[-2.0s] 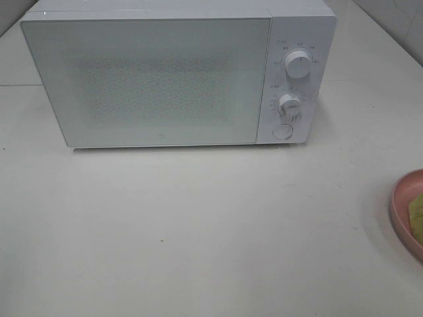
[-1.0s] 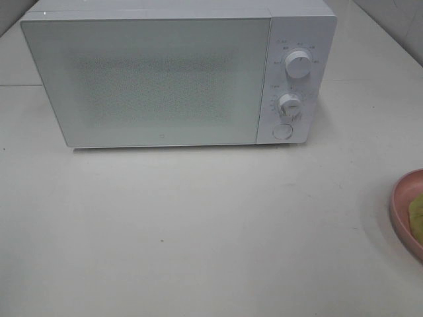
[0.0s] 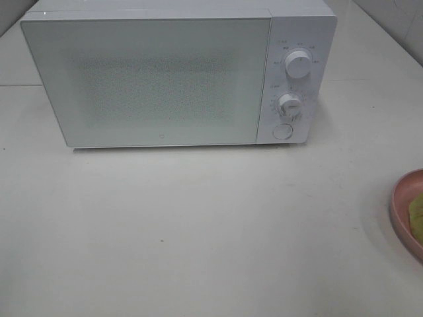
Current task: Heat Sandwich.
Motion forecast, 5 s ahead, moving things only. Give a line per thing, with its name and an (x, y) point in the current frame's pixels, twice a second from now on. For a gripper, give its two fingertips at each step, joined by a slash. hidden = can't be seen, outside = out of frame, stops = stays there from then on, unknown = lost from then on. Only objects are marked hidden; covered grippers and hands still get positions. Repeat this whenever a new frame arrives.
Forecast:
black robot gripper: outside outside outside (381, 104)/(385, 94) (341, 118)/(347, 108) (313, 134)/(320, 123) (298, 147)/(305, 138) (302, 143)/(309, 134) (313, 147)/(317, 138) (323, 151)/(325, 142) (323, 157)/(325, 148)

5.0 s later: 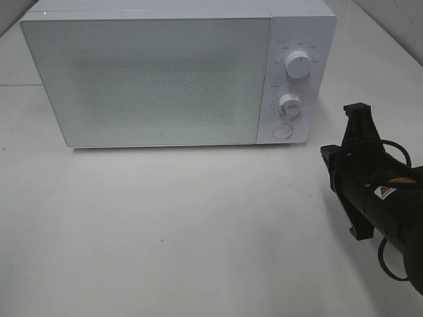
white microwave door: (153, 83) (153, 83) (153, 83) (153, 83) (153, 83) (153, 83) (140, 116) (94, 148) (83, 154) stops
black robot gripper: (323, 157)/(325, 148) (312, 143)/(313, 135) (287, 137)/(288, 130) (285, 135)/(285, 129) (282, 134)/(283, 128) (280, 133)/(280, 127) (280, 133)/(280, 127) (280, 133)/(280, 127) (281, 137)/(282, 132) (283, 143)/(283, 138) (290, 158)/(290, 153)

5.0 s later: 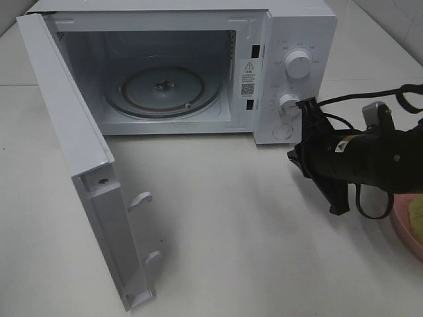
black robot gripper: (290, 158)/(290, 153) (309, 195)/(325, 192) (329, 232)/(360, 230) (365, 228)/(395, 218) (406, 207)/(422, 195) (391, 205)/(422, 195) (379, 212)/(422, 203) (370, 225)/(422, 218) (371, 234)/(422, 231) (392, 232)/(402, 227) (403, 236)/(412, 230)

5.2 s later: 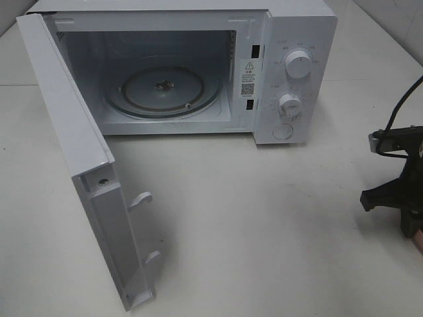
pink plate with sandwich: (422, 219) (422, 216) hidden hidden (422, 205) (420, 207) (403, 205) (384, 201) (360, 195) (331, 184) (307, 177)
black robot gripper: (407, 237)/(416, 232) (409, 236)/(417, 230) (415, 234)/(420, 229) (417, 234)/(420, 228) (395, 235)/(403, 227) (377, 235)/(385, 227) (366, 234)/(372, 224) (357, 229)/(362, 217) (346, 218)/(349, 203) (332, 185)/(334, 166) (316, 169)/(317, 149)

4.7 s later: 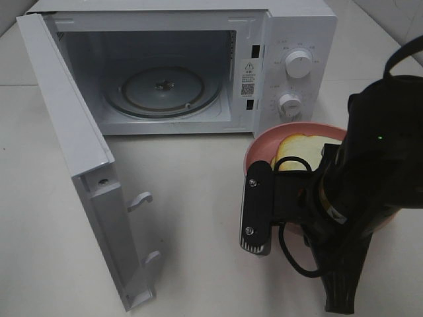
pink plate with sandwich: (322, 180) (296, 175) (271, 171) (242, 169) (228, 152) (211, 136) (193, 123) (182, 117) (172, 108) (169, 104) (164, 98)
black robot gripper: (327, 173)/(329, 152) (309, 166)/(309, 147) (290, 160)/(288, 141) (267, 151)/(264, 133) (259, 128)/(256, 110) (242, 108)/(240, 91) (221, 95)/(219, 78) (206, 89)/(204, 72) (193, 82)/(191, 65) (185, 79)/(183, 62) (177, 74)/(175, 58)

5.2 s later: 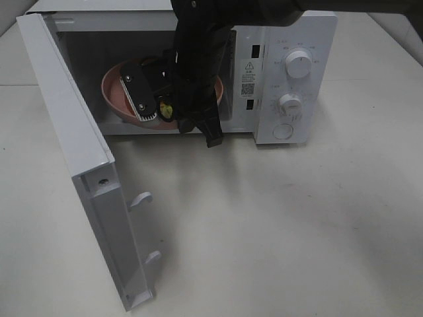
black robot gripper: (174, 72)/(172, 56) (174, 70)/(173, 55) (177, 71)/(176, 56) (177, 76)/(176, 55) (176, 86)/(177, 53) (176, 94)/(178, 53) (181, 102)/(186, 52) (192, 105)/(199, 48) (212, 113)/(221, 48) (235, 122)/(261, 46) (254, 132)/(305, 52)

